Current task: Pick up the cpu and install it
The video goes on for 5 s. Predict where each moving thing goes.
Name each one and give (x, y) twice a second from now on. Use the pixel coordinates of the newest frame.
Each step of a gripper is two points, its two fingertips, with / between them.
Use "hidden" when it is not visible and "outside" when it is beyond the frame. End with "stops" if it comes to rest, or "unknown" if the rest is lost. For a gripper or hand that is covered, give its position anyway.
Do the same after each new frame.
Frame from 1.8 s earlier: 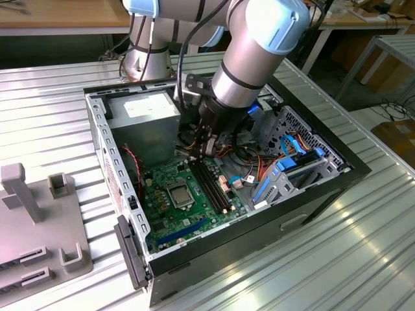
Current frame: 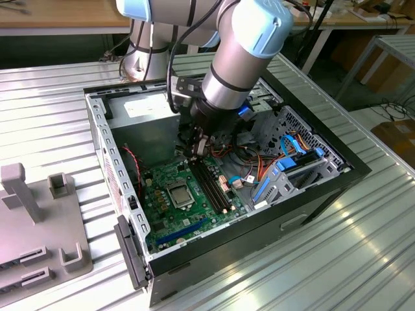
gripper: (188, 155)/(188, 155) (189, 158)/(189, 158) (191, 162)/(191, 162) (193, 165)/(193, 166) stops

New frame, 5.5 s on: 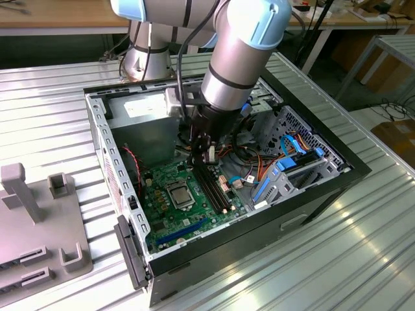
gripper: (192, 166)/(192, 166) (193, 168)/(193, 168) (195, 170)/(195, 171) (195, 173)/(196, 174) (194, 176)/(194, 176) (195, 179)/(195, 179) (196, 181)/(196, 182) (197, 184)/(197, 185) (198, 187)/(198, 187) (198, 190)/(198, 190) (198, 192)/(198, 192)

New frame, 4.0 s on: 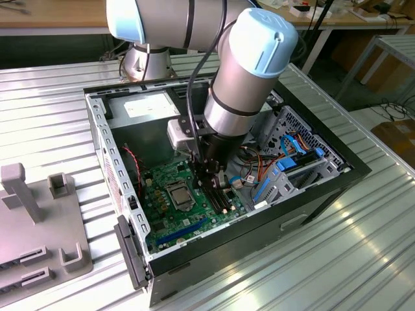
gripper: (198, 187)/(198, 187) (198, 190)/(198, 190) (198, 192)/(198, 192) (198, 193)/(198, 194) (198, 195)/(198, 195) (198, 196)/(198, 196) stops

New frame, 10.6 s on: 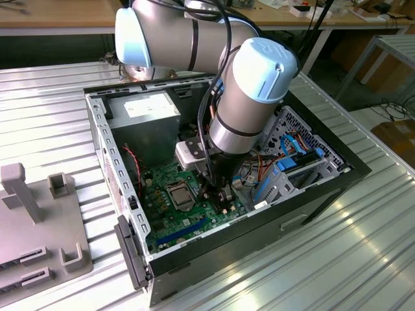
gripper: (203, 199)/(203, 199) (203, 199)/(203, 199) (204, 197)/(204, 198) (204, 196)/(204, 197) (196, 195)/(196, 195) (196, 196)/(196, 196) stops

